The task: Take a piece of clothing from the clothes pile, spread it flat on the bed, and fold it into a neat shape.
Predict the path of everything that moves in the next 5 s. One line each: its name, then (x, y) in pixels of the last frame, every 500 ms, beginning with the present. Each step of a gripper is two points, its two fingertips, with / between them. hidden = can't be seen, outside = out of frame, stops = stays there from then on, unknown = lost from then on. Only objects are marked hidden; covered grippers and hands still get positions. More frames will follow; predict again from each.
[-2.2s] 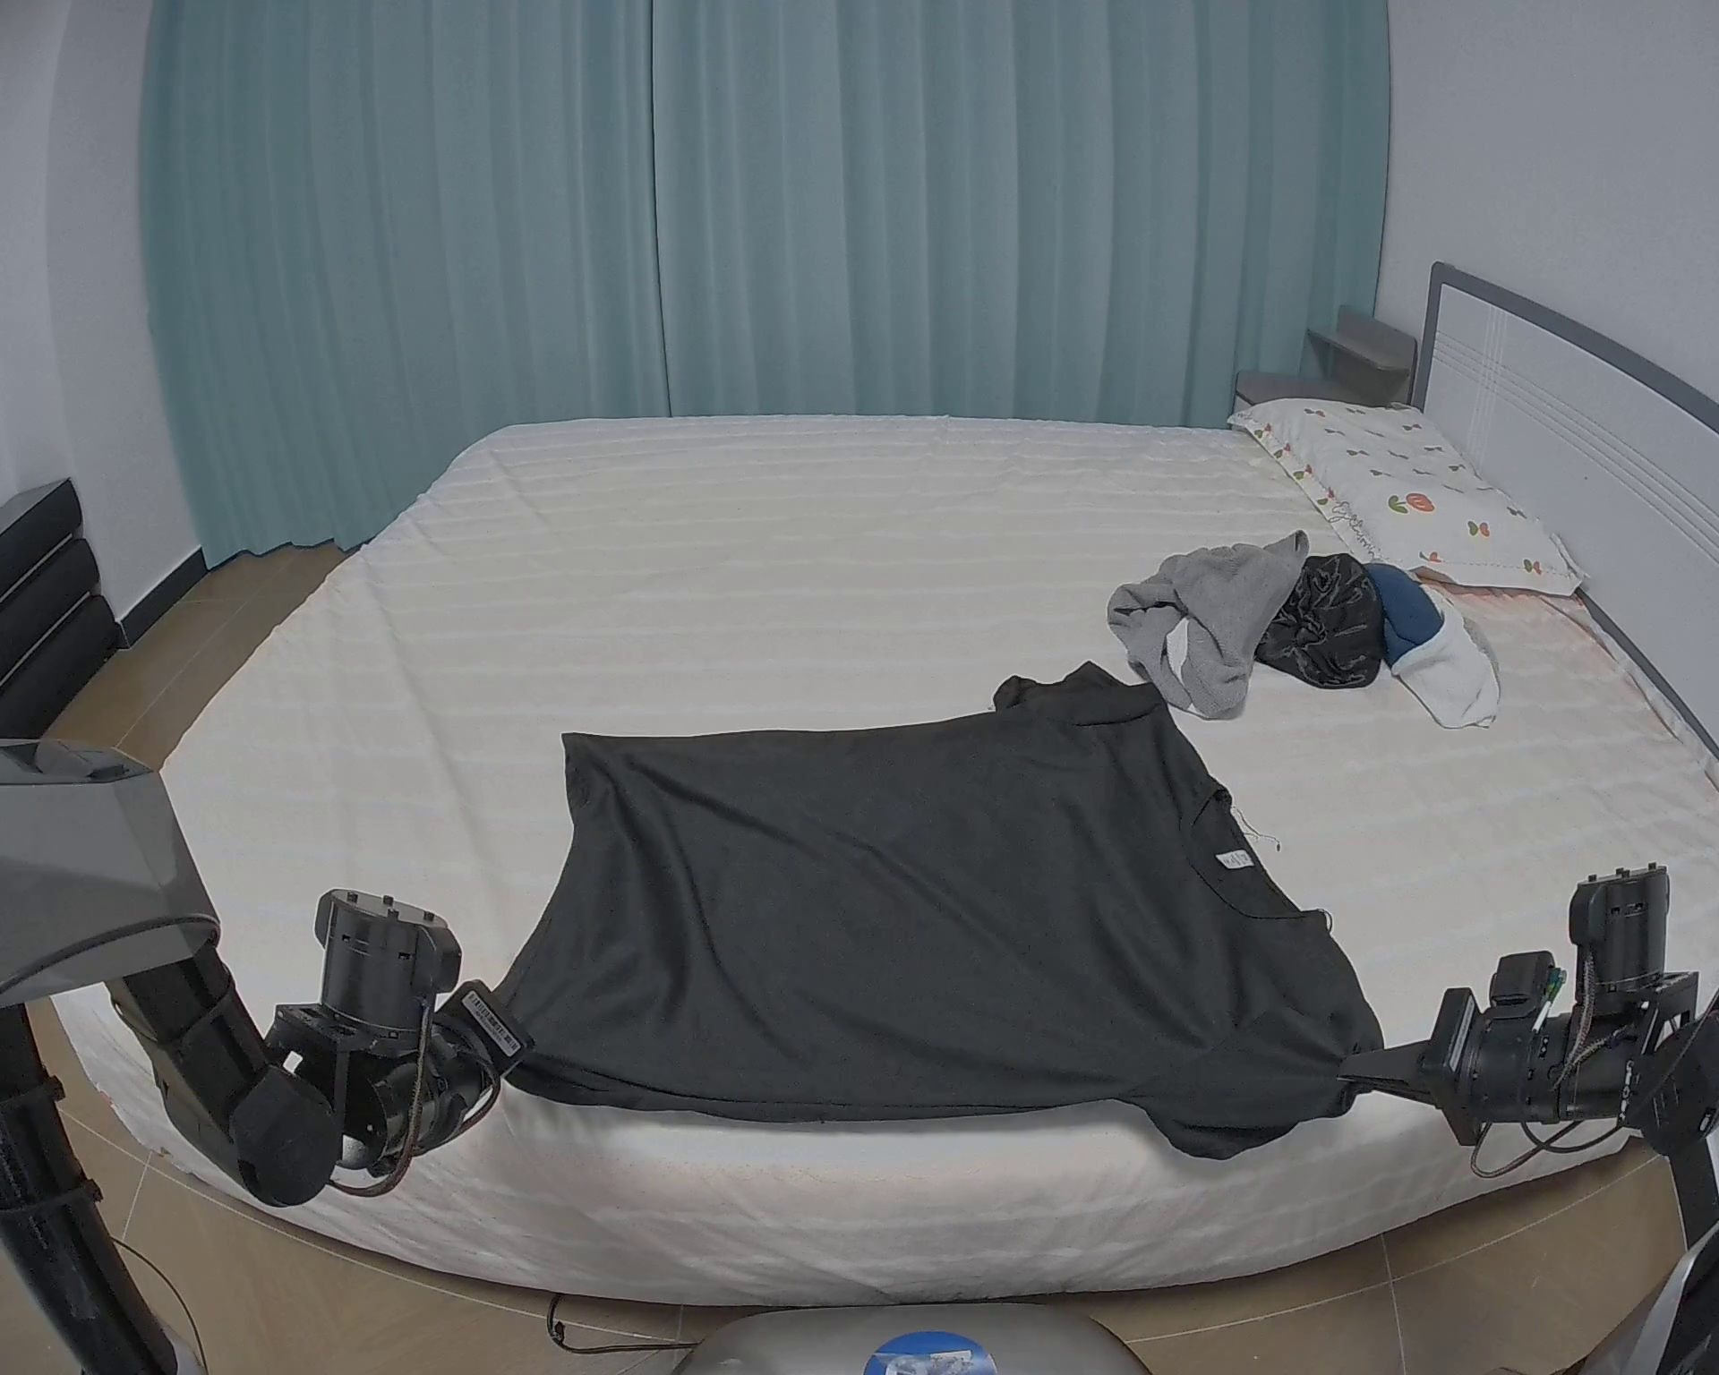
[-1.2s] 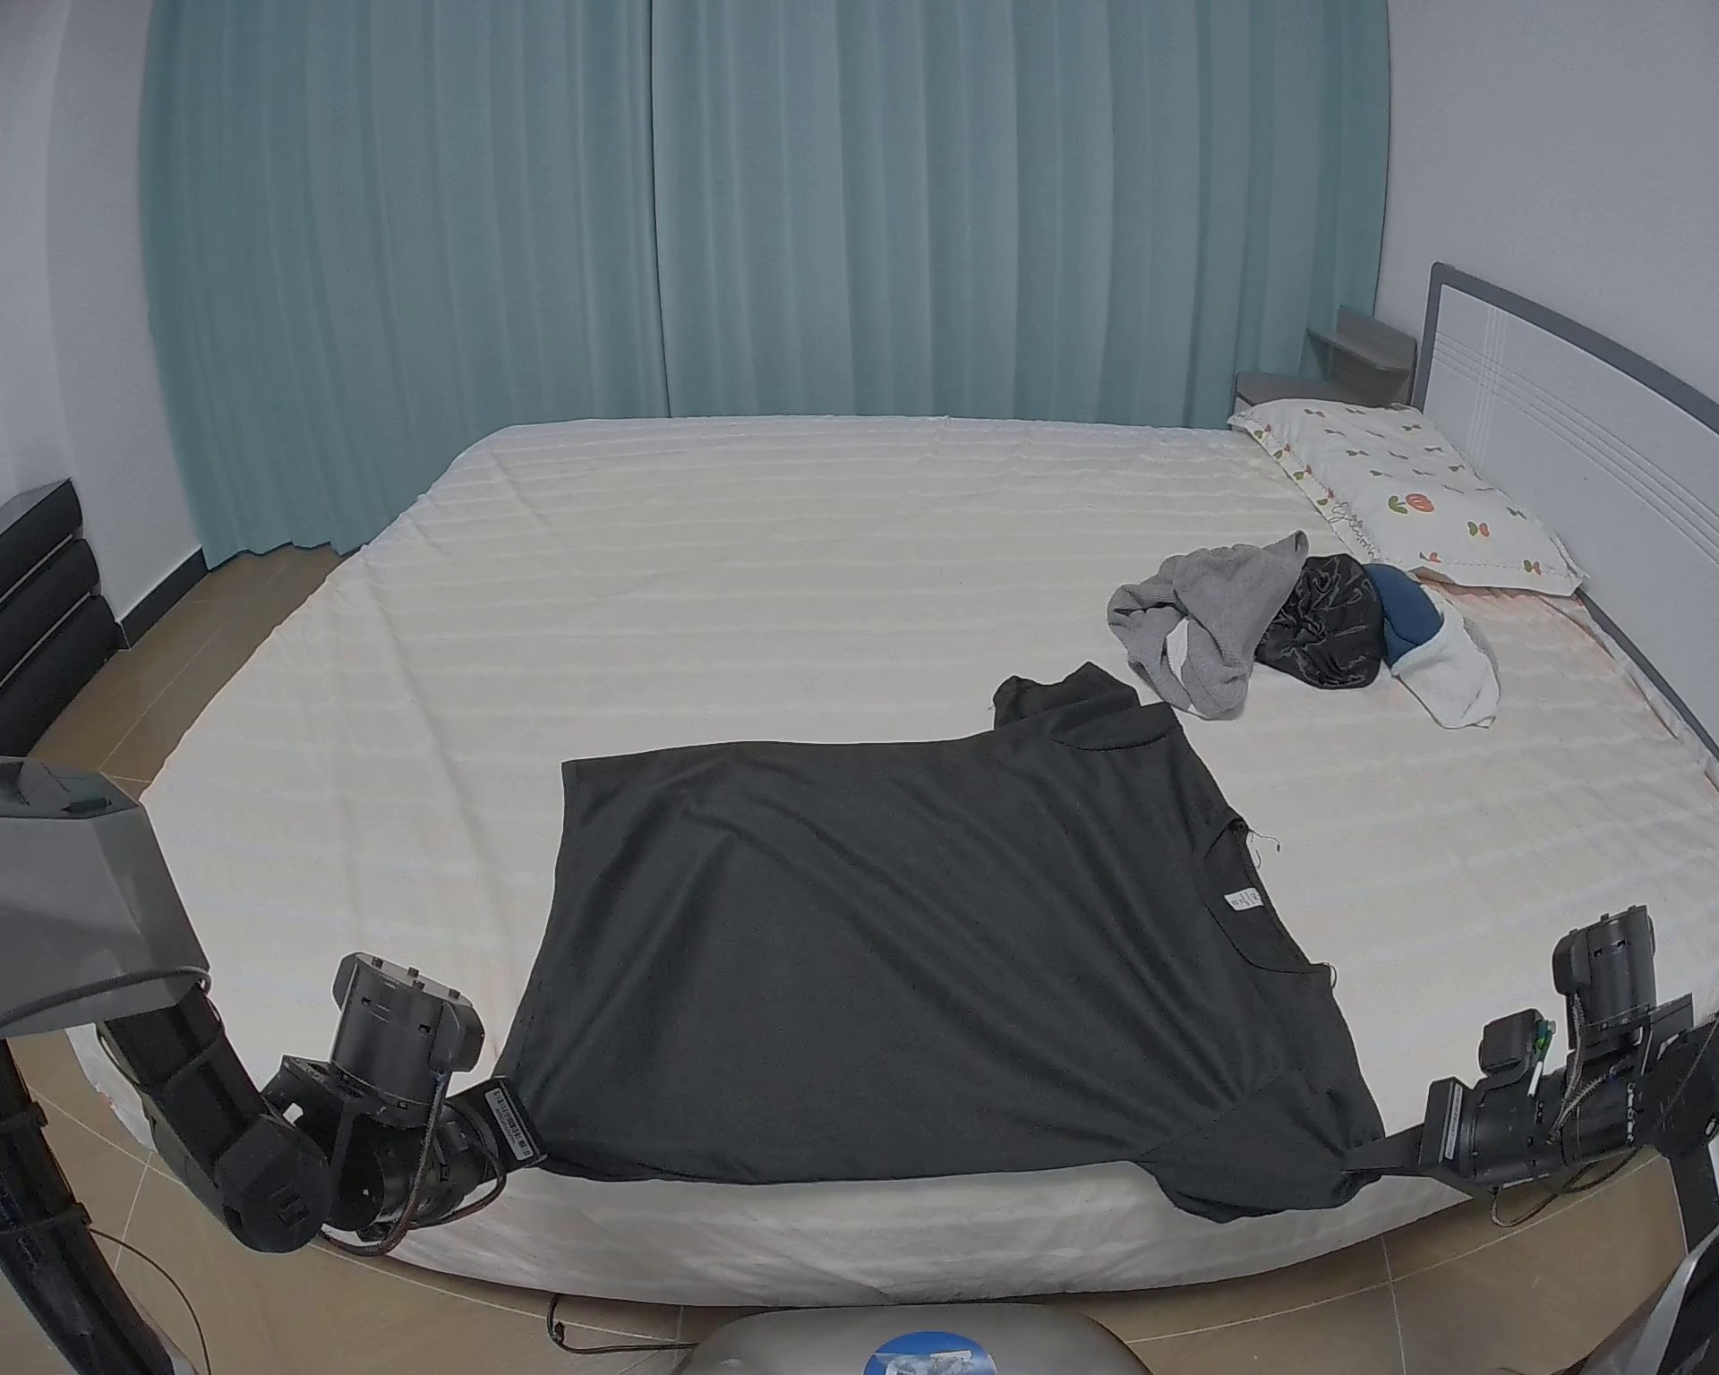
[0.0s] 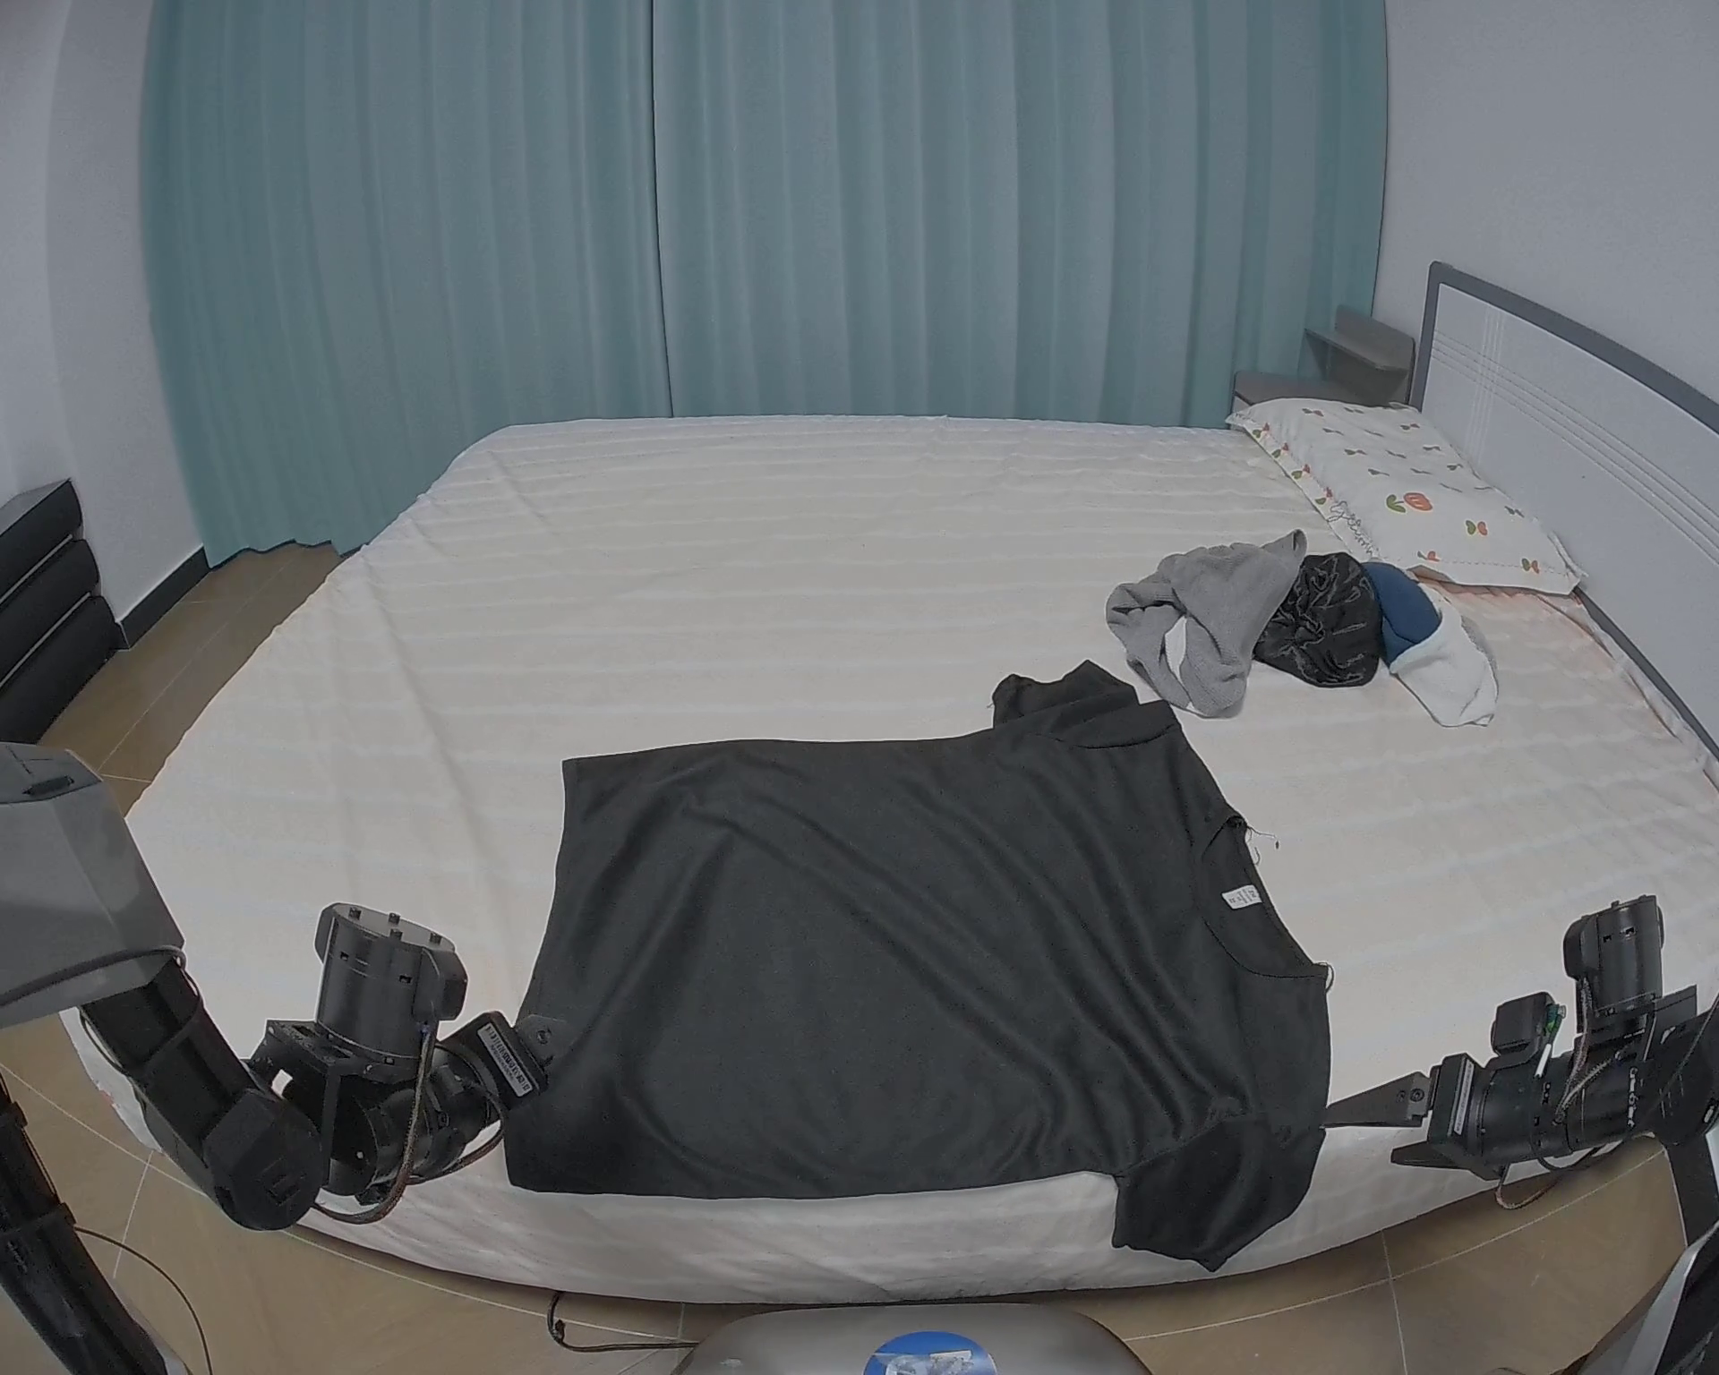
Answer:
black T-shirt: (929, 961) (962, 977) (970, 1016) (972, 1034) (972, 1034) (972, 1034) (966, 1024) (957, 1017) stops
robot's left gripper: (457, 1104)/(561, 1038) (462, 1098)/(563, 1026) (489, 1025)/(582, 941) (534, 881)/(611, 792) (556, 855)/(629, 785) (593, 822)/(602, 813) (568, 752)/(573, 747) (559, 747)/(564, 742) (536, 734)/(541, 730) (500, 799)/(568, 741) (446, 870)/(526, 800)
robot's right gripper: (1327, 1114)/(1394, 1152) (1326, 1113)/(1393, 1150) (1323, 1114)/(1390, 1150) (1323, 1121)/(1391, 1157) (1319, 1128)/(1387, 1163) (1318, 1129)/(1386, 1164) (1332, 1087)/(1397, 1126) (1340, 1005)/(1410, 1049) (1331, 1022)/(1397, 1068) (1327, 1027)/(1390, 1079) (1334, 1040)/(1392, 1093)

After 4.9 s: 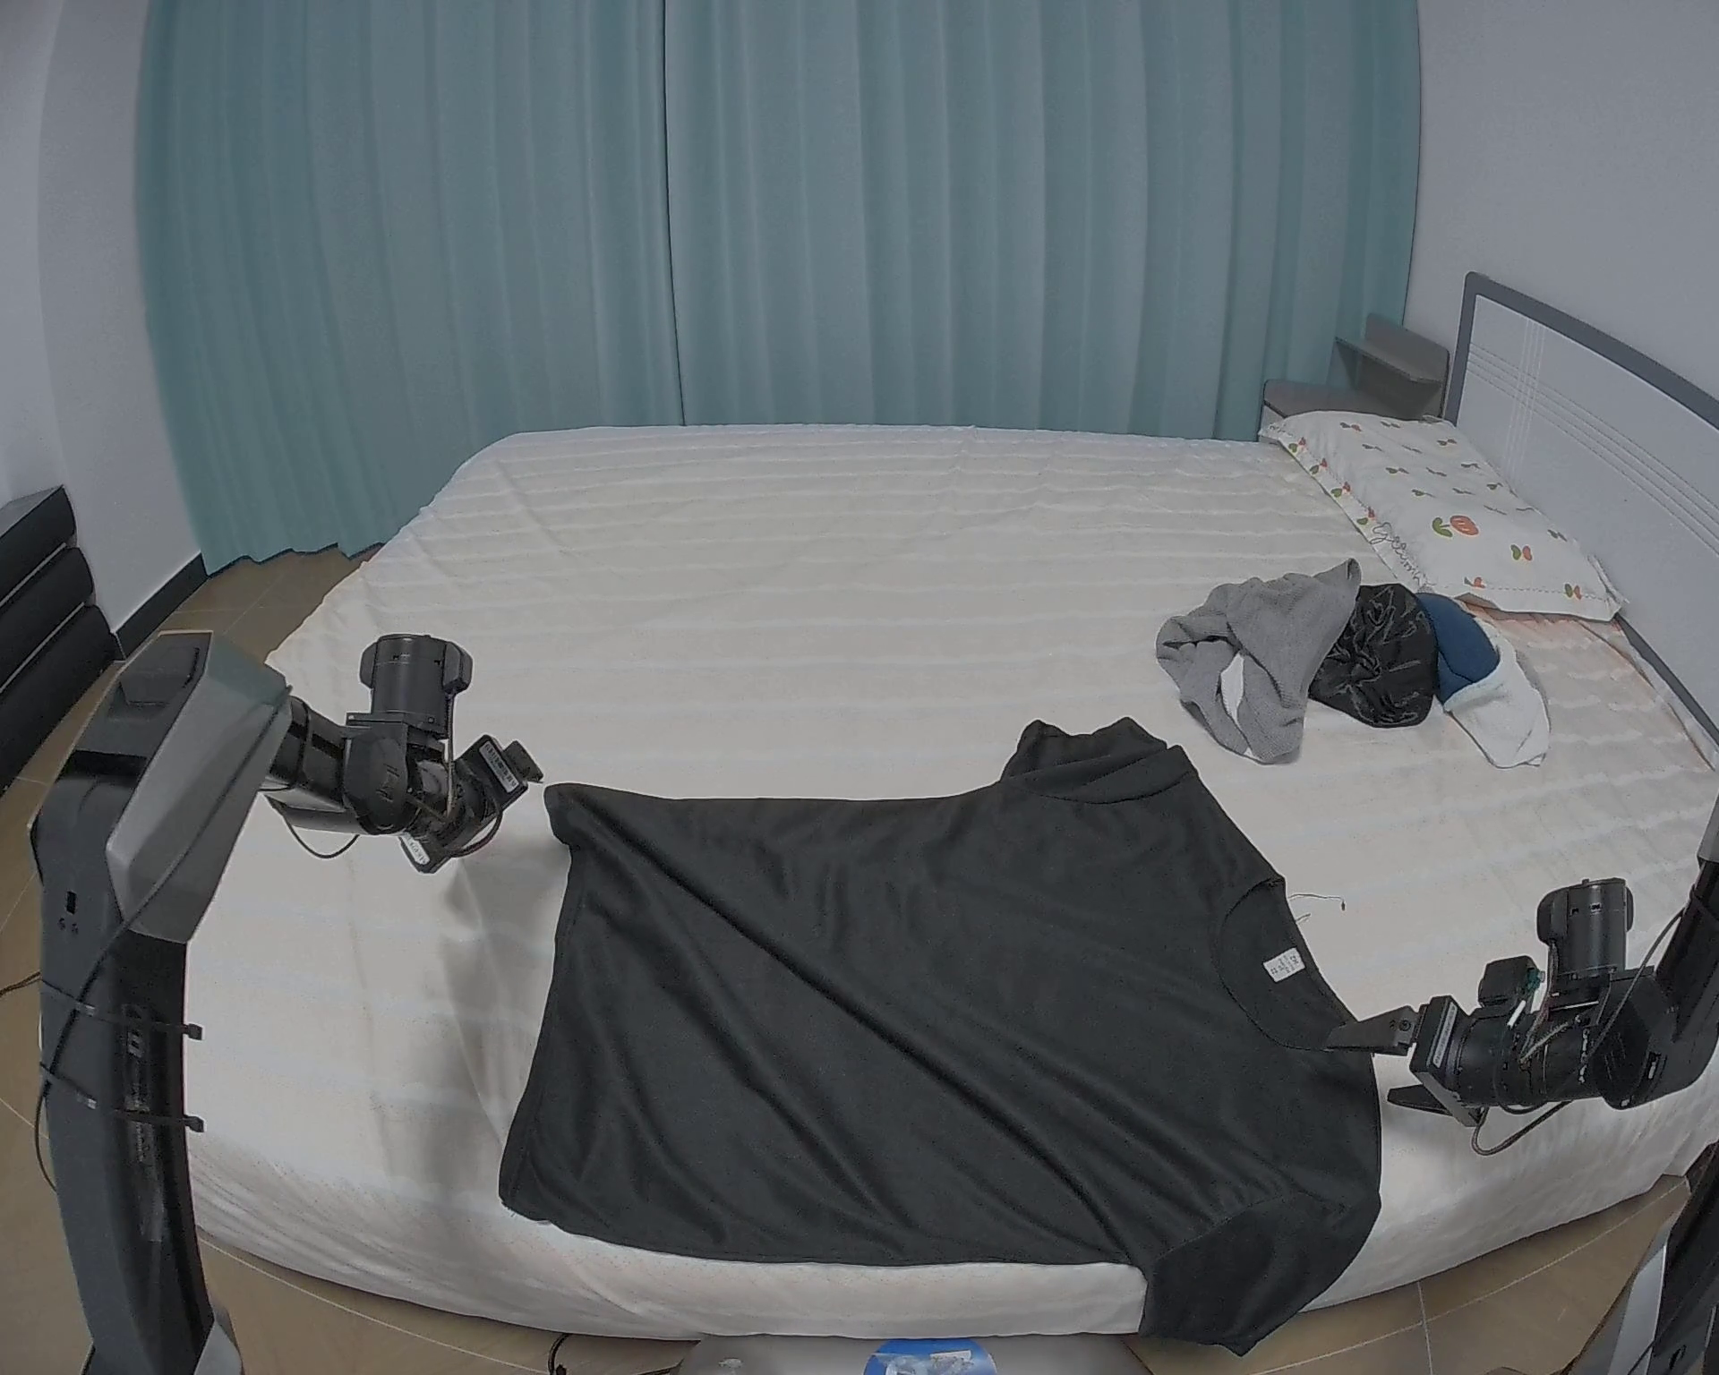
black T-shirt: (951, 1018) (951, 999) (949, 983) (947, 967) (945, 951) (928, 964) stops
robot's left gripper: (455, 850)/(533, 782) (428, 996)/(514, 920) (466, 1131)/(560, 1062) (524, 1109)/(569, 1075) (504, 1139)/(509, 1135) (466, 1191)/(473, 1188) (457, 1231)/(464, 1229) (461, 1228)/(468, 1227) (466, 1233)/(473, 1231) (469, 1229)/(476, 1228) (471, 1219)/(478, 1218)
robot's right gripper: (1332, 1038)/(1391, 1091) (1341, 1048)/(1396, 1099) (1339, 1067)/(1393, 1117) (1337, 1070)/(1392, 1118) (1338, 1070)/(1392, 1118) (1326, 1056)/(1383, 1104) (1301, 1012)/(1359, 1064) (1331, 1000)/(1334, 1003) (1346, 970)/(1349, 972) (1317, 953)/(1366, 1014) (1300, 988)/(1349, 1047)

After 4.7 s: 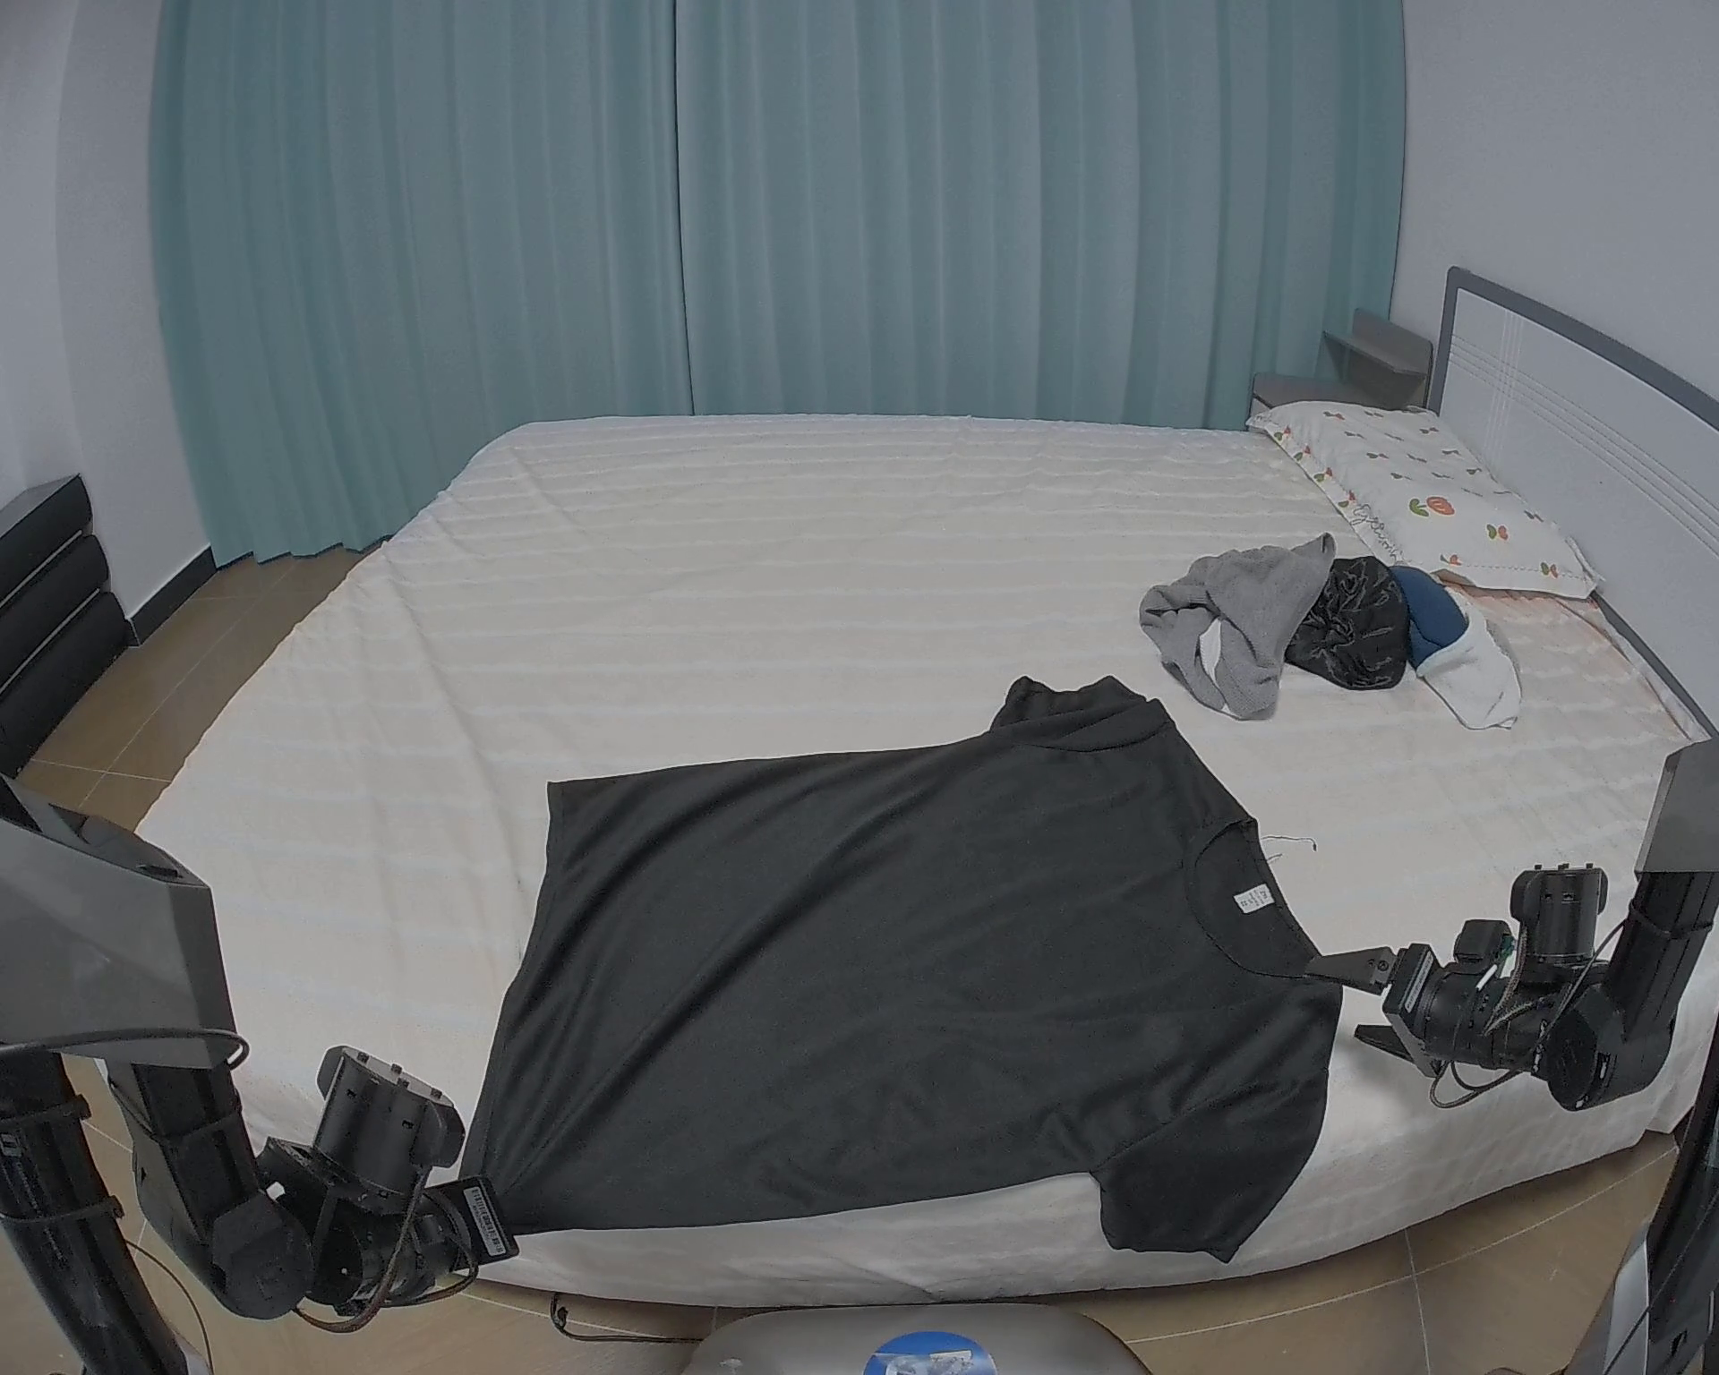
robot's left gripper: (470, 1226)/(477, 1225) (470, 1218)/(477, 1216) (472, 1201)/(479, 1199) (478, 1183)/(484, 1180) (477, 1182)/(484, 1180) (472, 1173)/(479, 1170) (470, 1168)/(476, 1165) (456, 1155)/(462, 1152) (439, 1142)/(445, 1140) (433, 1168)/(440, 1167) (429, 1210)/(436, 1209)
robot's right gripper: (1313, 964)/(1360, 1026) (1293, 993)/(1345, 1045) (1305, 964)/(1308, 967) (1292, 921)/(1302, 930) (1291, 941)/(1340, 992) (1280, 1034)/(1332, 1078) (1268, 1066)/(1296, 1086) (1323, 1100)/(1326, 1102) (1337, 1137)/(1340, 1140) (1356, 1175)/(1360, 1177) (1371, 1193)/(1375, 1194)

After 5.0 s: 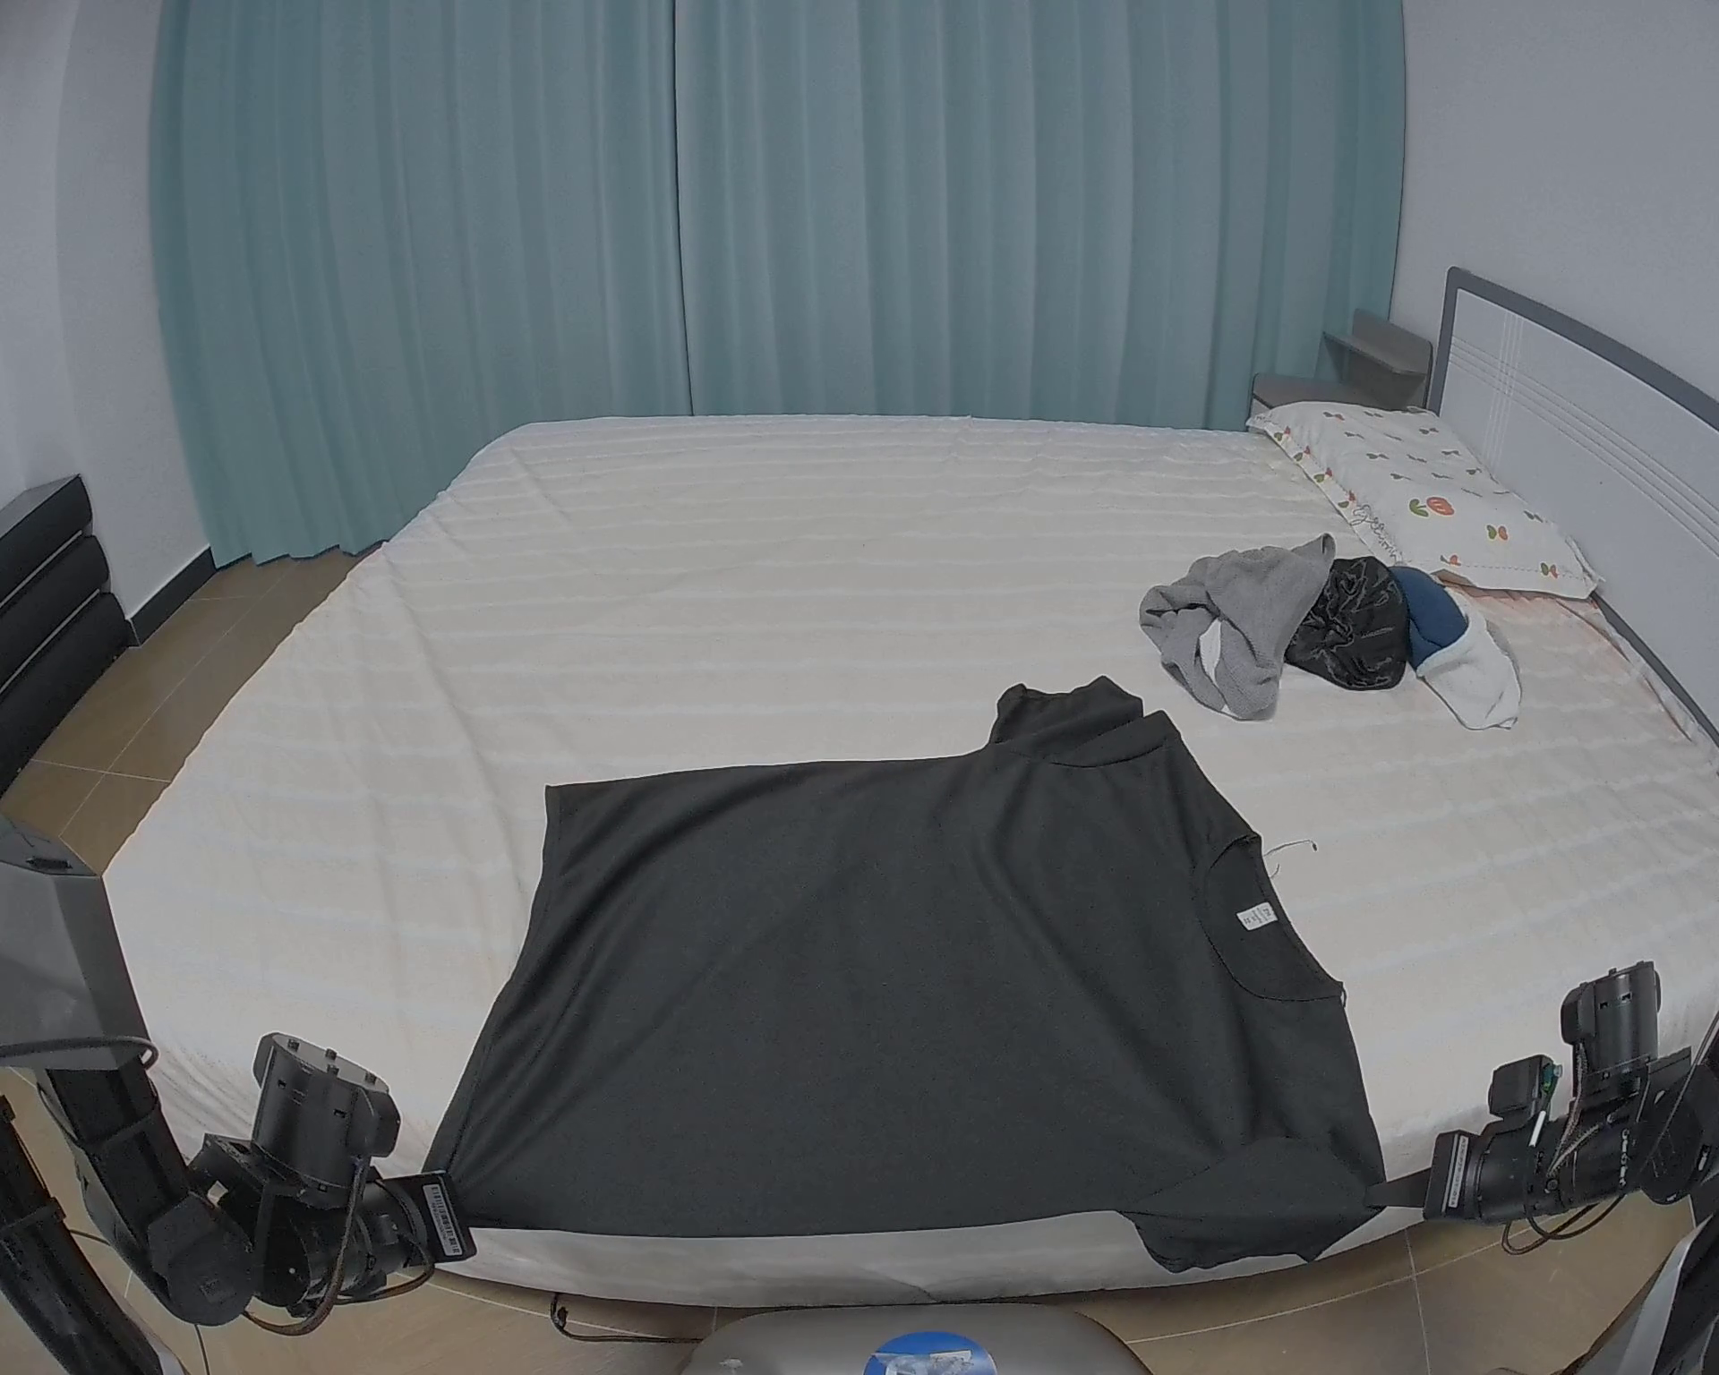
black T-shirt: (935, 994) (933, 1012) (932, 1028) (932, 1036) (930, 1033) (929, 1023) (932, 996) (935, 975) stops
robot's left gripper: (429, 1210)/(436, 1209) (447, 1237)/(455, 1236) (437, 1258)/(445, 1258) (434, 1277)/(442, 1278) (428, 1283)/(436, 1284) (429, 1196)/(437, 1195) (416, 1060)/(423, 1057) (391, 1045)/(398, 1042) (407, 1063)/(414, 1060) (409, 1058)/(416, 1055) (421, 1059)/(428, 1056)
robot's right gripper: (1371, 1193)/(1375, 1194) (1383, 1204)/(1387, 1205) (1394, 1226)/(1399, 1226) (1401, 1229)/(1406, 1229) (1404, 1229)/(1409, 1229) (1418, 1141)/(1423, 1141) (1412, 1018)/(1416, 1019) (1402, 1025)/(1406, 1027) (1397, 1025)/(1401, 1026) (1385, 1026)/(1389, 1027) (1381, 1013)/(1385, 1014)

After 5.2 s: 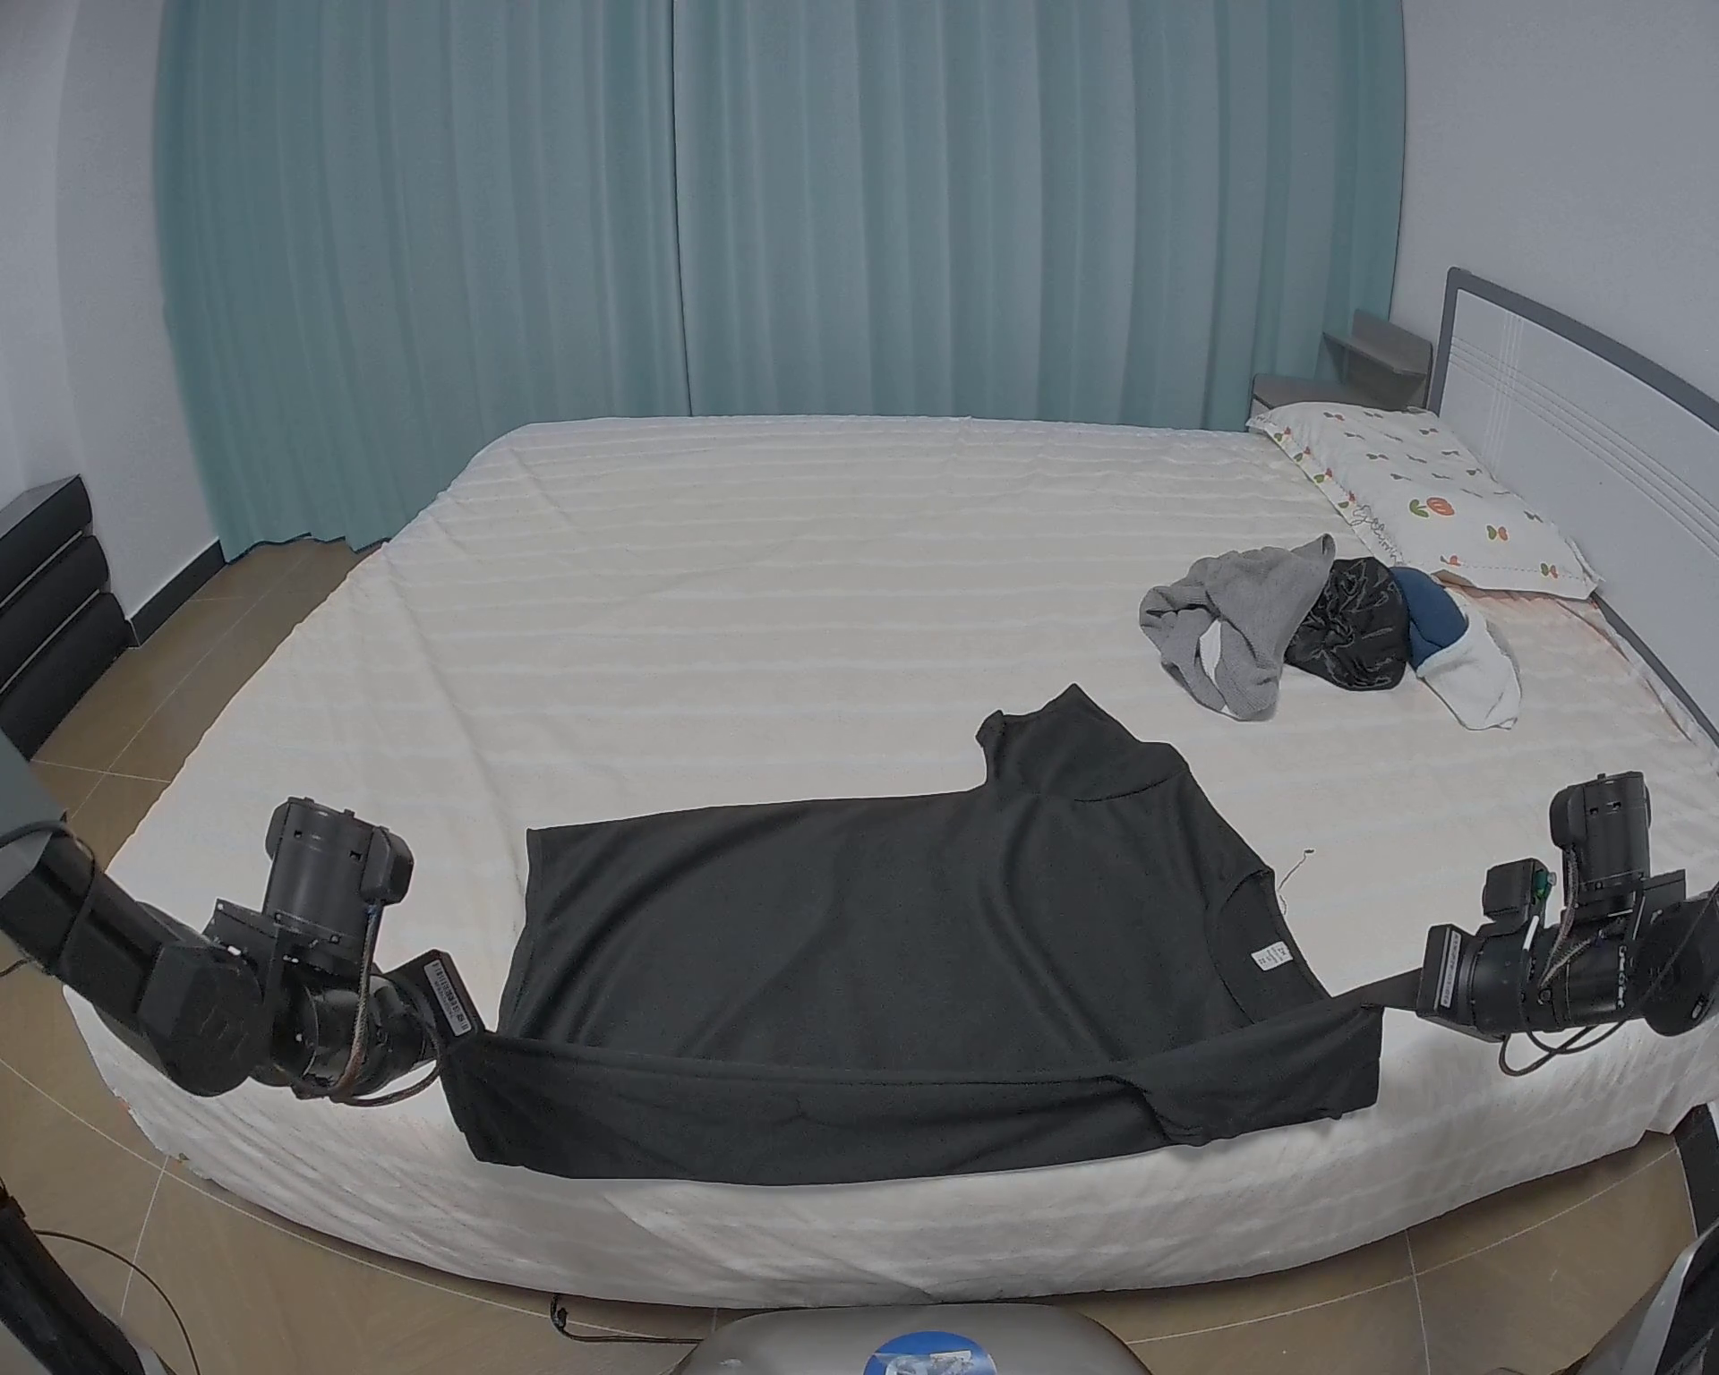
black T-shirt: (927, 983) (924, 983) (924, 983) (924, 983) (928, 1019) (929, 1037) stops
robot's left gripper: (437, 1035)/(444, 1032) (486, 999)/(493, 995) (499, 1029)/(520, 1014) (447, 1035)/(534, 954) (448, 1026)/(531, 941) (456, 1070)/(546, 1018) (451, 1099)/(536, 1046) (477, 1089)/(516, 1063) (465, 1077)/(470, 1074) (479, 1074)/(484, 1071) (477, 1070)/(483, 1067)
robot's right gripper: (1368, 992)/(1372, 994) (1322, 973)/(1327, 975) (1278, 976)/(1307, 989) (1254, 976)/(1325, 1025) (1260, 985)/(1326, 1034) (1258, 996)/(1324, 1044) (1255, 1004)/(1321, 1052) (1255, 1003)/(1321, 1051) (1257, 987)/(1322, 1032) (1246, 1010)/(1311, 1047) (1294, 1044)/(1298, 1045)

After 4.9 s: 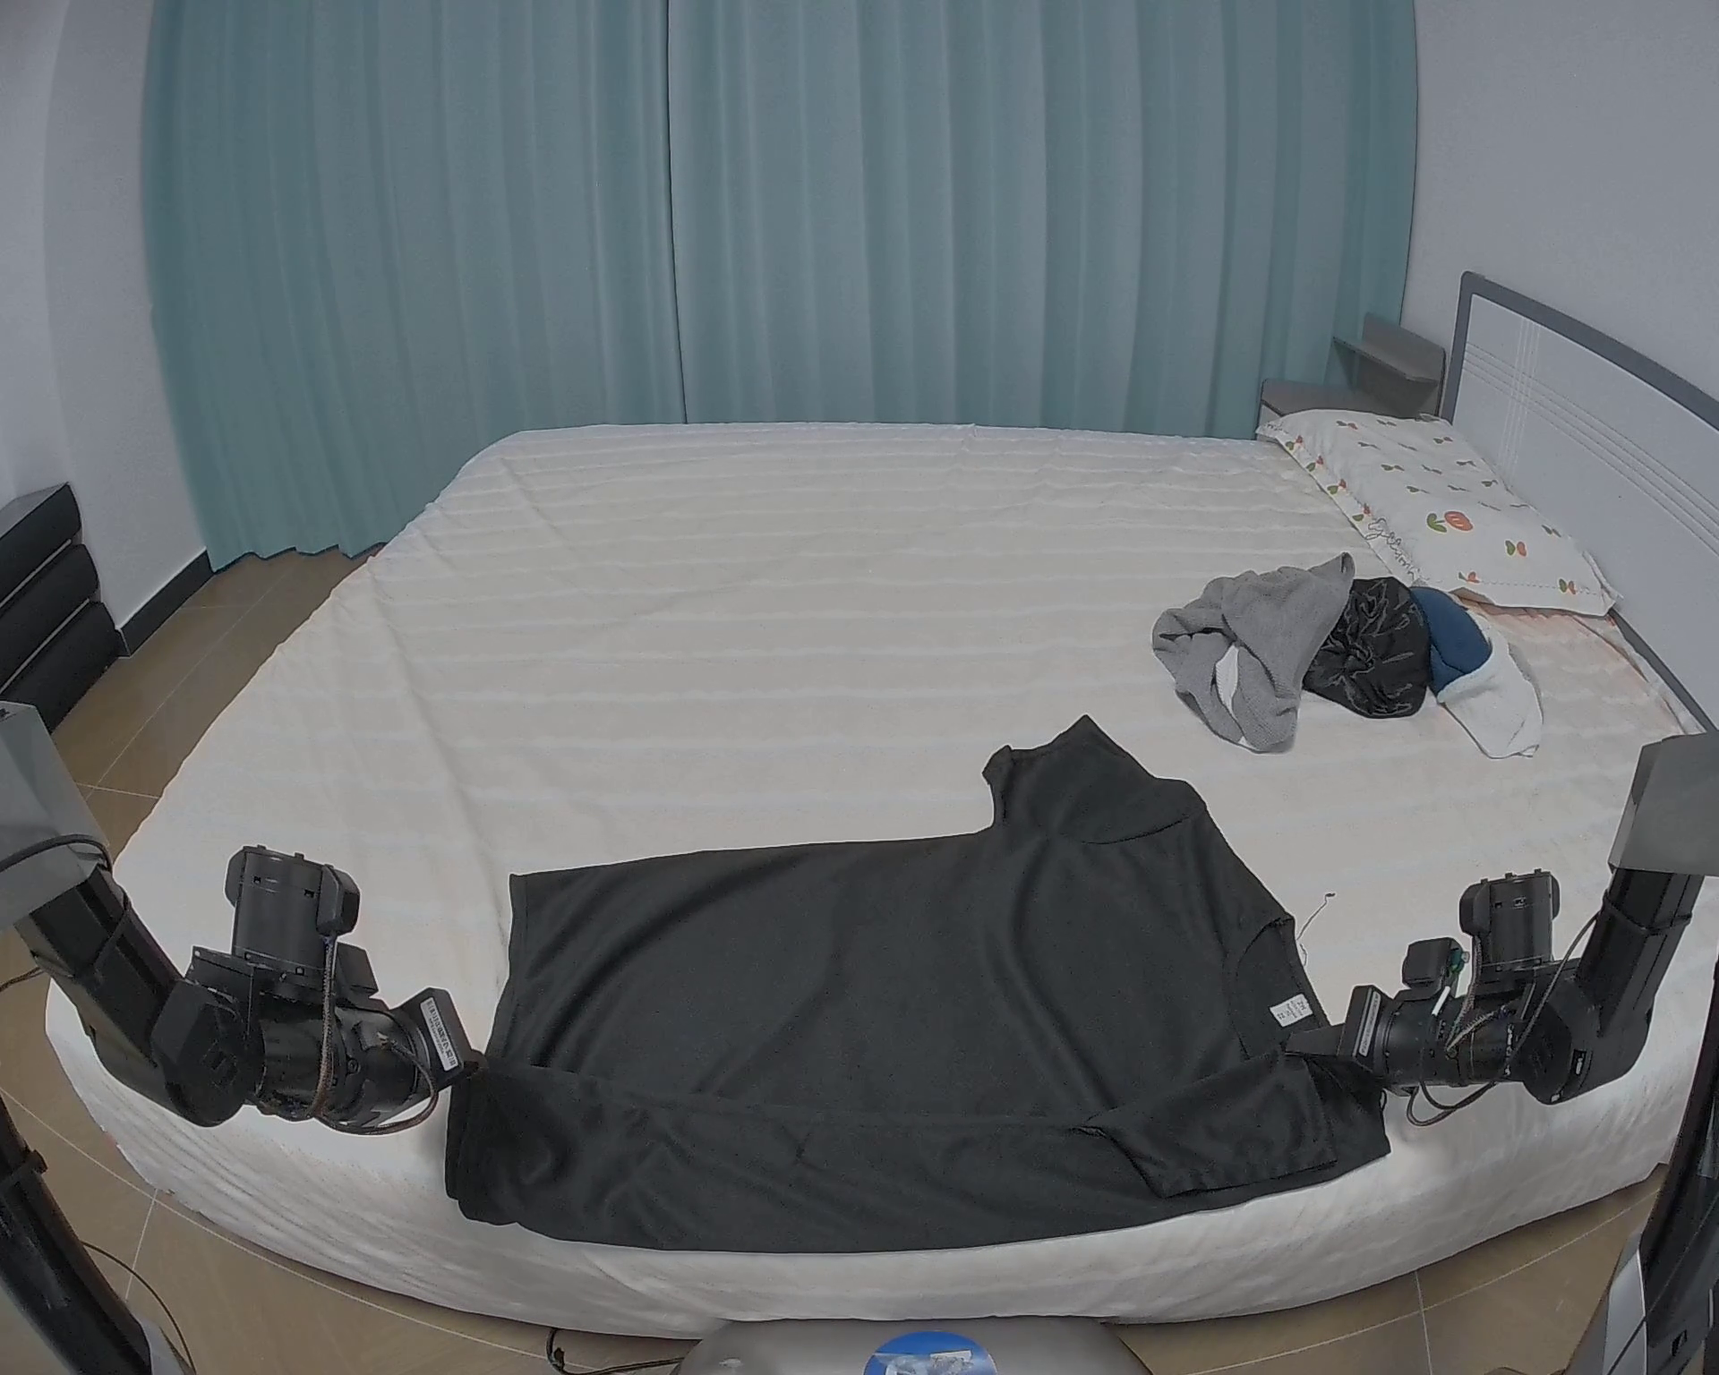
robot's left gripper: (477, 1070)/(483, 1068) (463, 1061)/(469, 1058) (434, 1061)/(440, 1058) (419, 1075)/(426, 1072) (424, 1069)/(430, 1067) (466, 1038)/(472, 1034) (453, 1086)/(537, 1027) (446, 1067)/(529, 987) (441, 1028)/(520, 943) (475, 918)/(550, 833) (498, 920)/(576, 851)
robot's right gripper: (1290, 1041)/(1294, 1044) (1314, 1018)/(1317, 1020) (1354, 992)/(1357, 994) (1367, 981)/(1370, 983) (1363, 988)/(1366, 990) (1335, 986)/(1338, 988) (1287, 985)/(1334, 1020) (1288, 960)/(1341, 1023) stops

